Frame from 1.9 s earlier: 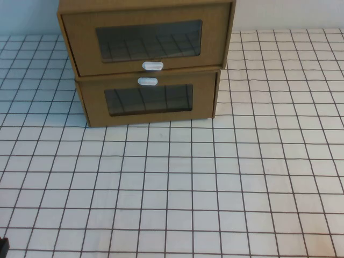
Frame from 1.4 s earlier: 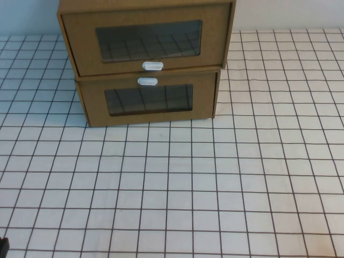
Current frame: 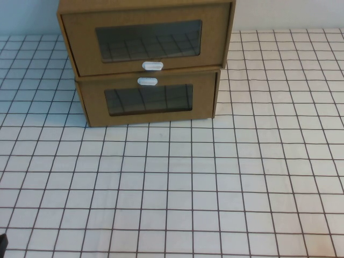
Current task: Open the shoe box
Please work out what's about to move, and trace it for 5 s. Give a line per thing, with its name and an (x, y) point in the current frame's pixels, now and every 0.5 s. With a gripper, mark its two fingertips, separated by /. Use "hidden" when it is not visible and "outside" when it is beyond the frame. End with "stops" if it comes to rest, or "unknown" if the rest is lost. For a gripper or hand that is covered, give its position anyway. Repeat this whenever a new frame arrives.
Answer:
right gripper: outside outside outside outside outside outside outside outside (313, 124)/(313, 137) (221, 143)/(217, 158) (182, 111)/(172, 134)

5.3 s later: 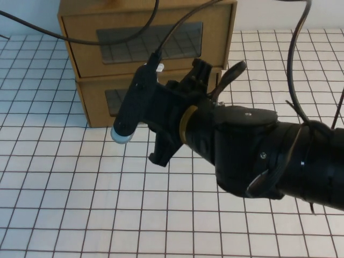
brown cardboard shoe box drawer: (149, 36) (150, 37) (151, 40) (151, 42) (151, 42) (151, 42) (151, 42) (151, 42) (151, 42) (151, 42) (153, 45)
right gripper: (171, 84)/(156, 112) (163, 73)/(155, 95) (158, 74)/(154, 91) (156, 76)/(153, 89) (156, 73)/(153, 85) (156, 72)/(154, 84) (158, 71)/(156, 82) (156, 68)/(154, 78) (155, 70)/(154, 77) (154, 69)/(153, 76) (157, 73)/(156, 79)

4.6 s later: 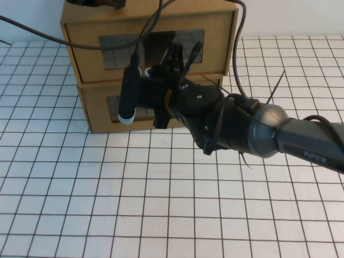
brown cardboard shoe box drawer: (151, 42) (153, 45) (156, 57) stops
right gripper: (154, 69)/(153, 75) (158, 74)/(157, 80) (160, 109)/(158, 115) (168, 130)/(166, 136) (176, 116)/(173, 122) (173, 107)/(170, 114) (167, 108)/(165, 115) (163, 104)/(162, 110) (160, 99)/(159, 106) (162, 101)/(161, 107) (163, 98)/(162, 104)

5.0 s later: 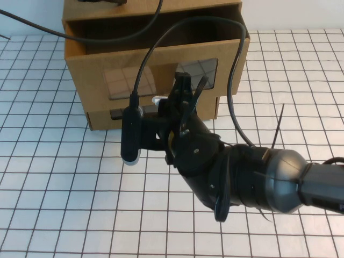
brown cardboard shoe box drawer: (156, 59) (159, 71) (161, 81) (162, 84) stops
left gripper: (125, 0)/(124, 3) (125, 0)/(124, 2) outside outside outside outside outside (5, 212)/(11, 213) (13, 217)/(21, 219) (17, 219)/(25, 221) (17, 219)/(25, 221)
right gripper: (163, 98)/(162, 104) (169, 128)/(168, 134) (193, 144)/(190, 150) (271, 87)/(267, 95) outside outside outside outside outside outside outside

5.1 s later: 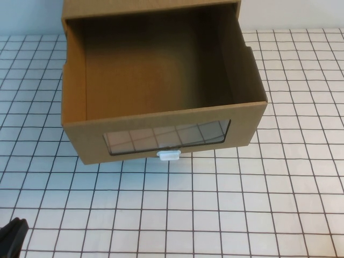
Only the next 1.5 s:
left gripper: (17, 219)/(25, 221) (6, 215)/(14, 217) (1, 222)/(5, 223) (0, 234)/(1, 236)

